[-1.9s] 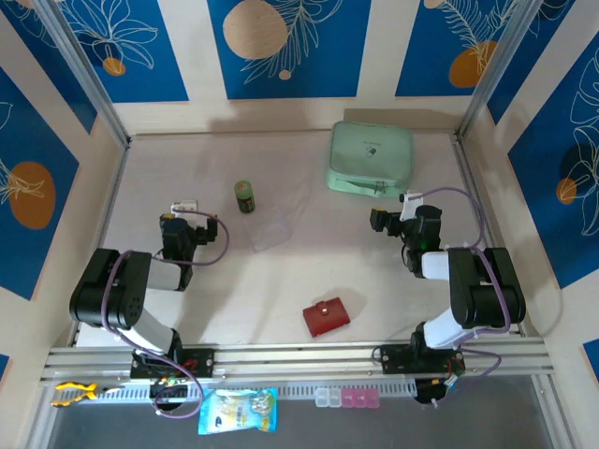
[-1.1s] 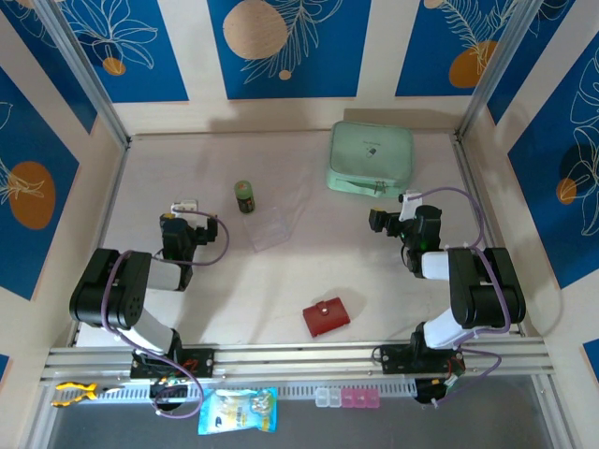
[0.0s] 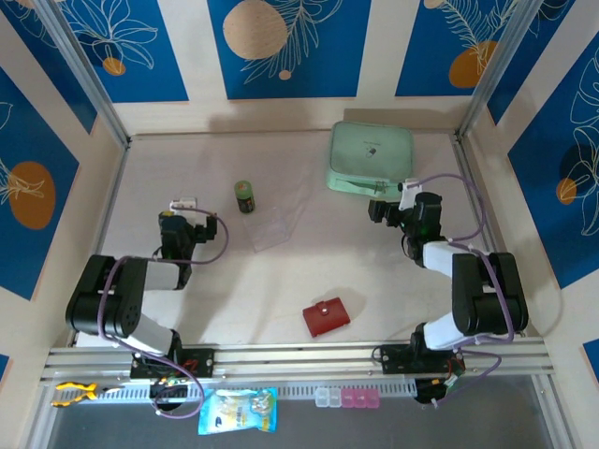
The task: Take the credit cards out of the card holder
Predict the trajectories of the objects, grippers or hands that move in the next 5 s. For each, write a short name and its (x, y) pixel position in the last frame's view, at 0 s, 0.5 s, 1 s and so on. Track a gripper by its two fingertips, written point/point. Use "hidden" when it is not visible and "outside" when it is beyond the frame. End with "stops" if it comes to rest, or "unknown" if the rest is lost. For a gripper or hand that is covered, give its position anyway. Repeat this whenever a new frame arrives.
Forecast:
clear plastic card tray: (267, 229) (267, 229) (267, 229) (267, 229) (267, 229) (268, 229) (274, 230) (279, 230) (300, 226) (315, 223) (311, 225)
robot's left gripper: (171, 208)/(205, 207) (165, 197)/(199, 191) (201, 209)/(223, 201) (237, 211)/(248, 207) (245, 215)/(252, 212) (247, 216)/(253, 213) (248, 218)/(252, 216) (255, 214)/(255, 214) (290, 201)/(290, 201) (299, 205)/(299, 205) (296, 205)/(299, 205)
robot's right gripper: (389, 194)/(420, 197) (390, 198)/(422, 201) (376, 203)/(405, 208) (371, 204)/(401, 208) (372, 206)/(402, 210) (372, 206)/(401, 210) (372, 206)/(401, 210) (372, 206)/(402, 210) (375, 205)/(405, 209) stops

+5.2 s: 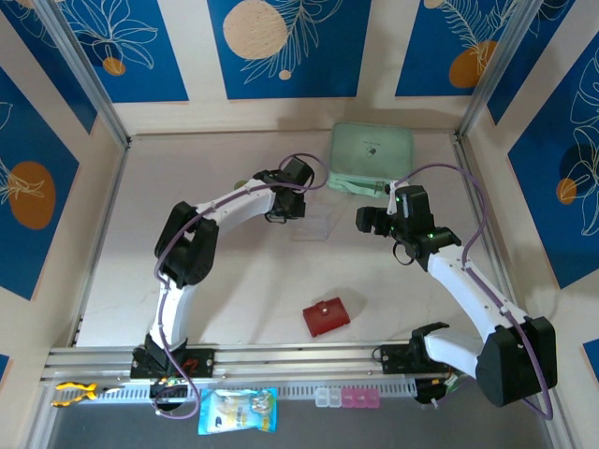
red card holder: (326, 316) (326, 316) (326, 316) (326, 316) (326, 316) (326, 316) (326, 316) (323, 314) (311, 303) (312, 289) (306, 297)
robot's left gripper: (293, 206)/(296, 206) (290, 205)/(295, 205) (289, 196)/(294, 196) (267, 191)/(274, 190) (259, 197)/(267, 196) (260, 196)/(268, 195) (260, 196)/(268, 195) (259, 196)/(266, 195) (259, 196)/(266, 195) (256, 205)/(264, 203) (241, 222)/(249, 219)
robot's right gripper: (376, 205)/(407, 209) (372, 209)/(402, 213) (332, 241)/(360, 233) (309, 313)/(319, 281) (329, 326)/(323, 291) (329, 320)/(323, 285) (331, 320)/(325, 286) (330, 314)/(325, 289) (307, 297)/(312, 277) (308, 275)/(325, 270) (308, 259)/(327, 259)

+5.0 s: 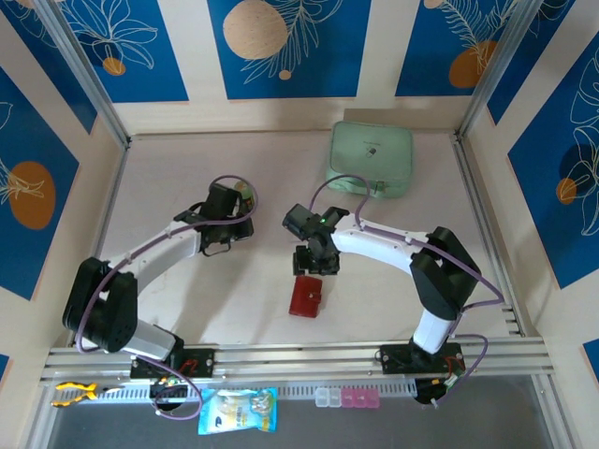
red card holder: (306, 297) (306, 297) (306, 297) (304, 293) (307, 280) stops
robot's left gripper: (241, 222)/(249, 220) (270, 249)/(276, 248) (294, 276)/(301, 274) (295, 280)/(303, 277) (298, 266)/(305, 263) (291, 255)/(298, 252) (281, 257)/(287, 254) (285, 254)/(289, 252) (295, 260)/(298, 259) (302, 266)/(304, 265) (301, 268)/(303, 267)
robot's right gripper: (308, 259)/(327, 259) (313, 271)/(332, 274) (314, 283)/(330, 288) (314, 278)/(325, 283) (319, 260)/(329, 264) (318, 254)/(330, 256) (313, 261)/(325, 259) (313, 261)/(325, 259) (318, 261)/(322, 261) (321, 260)/(321, 260) (323, 258)/(323, 258)

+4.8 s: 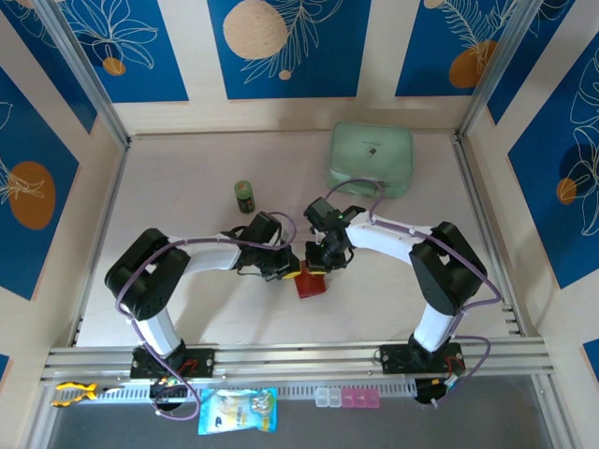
red card holder: (310, 279) (310, 279) (309, 279) (309, 279) (309, 279) (314, 277) (310, 275) (288, 281) (288, 282) (297, 283) (300, 283)
robot's left gripper: (301, 268)/(303, 267) (301, 268)/(303, 267) (300, 268)/(303, 266) (301, 268)/(303, 266) (301, 267)/(303, 266) (295, 248)/(299, 246) (267, 234)/(271, 231) (267, 234)/(272, 232) (272, 247)/(277, 244) (277, 268)/(278, 267) (277, 271)/(278, 271)
robot's right gripper: (321, 260)/(321, 260) (331, 254)/(332, 254) (327, 260)/(334, 260) (330, 262)/(335, 262) (332, 262)/(334, 262) (340, 262)/(341, 262) (331, 254)/(332, 254) (306, 255)/(307, 255) (321, 257)/(321, 257) (337, 267)/(337, 267) (341, 271)/(343, 271)

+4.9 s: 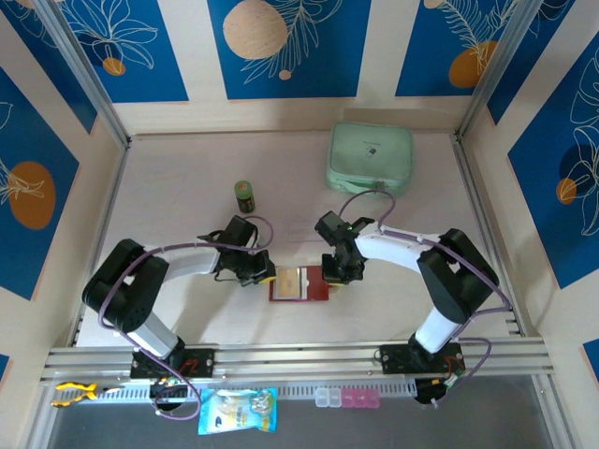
robot's left gripper: (277, 271)/(277, 271) (275, 271)/(276, 271) (272, 273)/(273, 273) (273, 277)/(274, 276) (274, 279)/(275, 278) (274, 276)/(275, 275) (287, 273)/(289, 273) (287, 278)/(288, 278) stops
robot's right gripper: (341, 270)/(342, 270) (343, 271)/(348, 271) (329, 253)/(338, 253) (312, 272)/(319, 271) (319, 274)/(325, 274) (319, 271)/(325, 271) (310, 263)/(317, 264) (304, 268)/(313, 270) stops

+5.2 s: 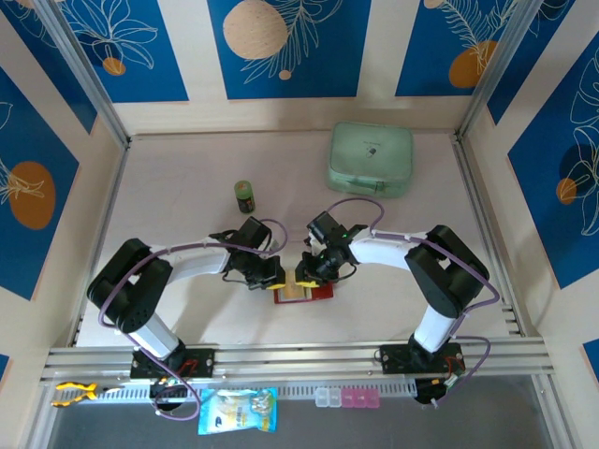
robot's right gripper: (304, 272)/(309, 273) (306, 272)/(311, 273) (308, 269)/(313, 270) (308, 268)/(314, 269) (307, 271)/(312, 272) (306, 272)/(311, 273) (310, 268)/(315, 269) (308, 265)/(323, 268) (308, 264)/(318, 267) (308, 268)/(316, 270) (308, 269)/(314, 271)

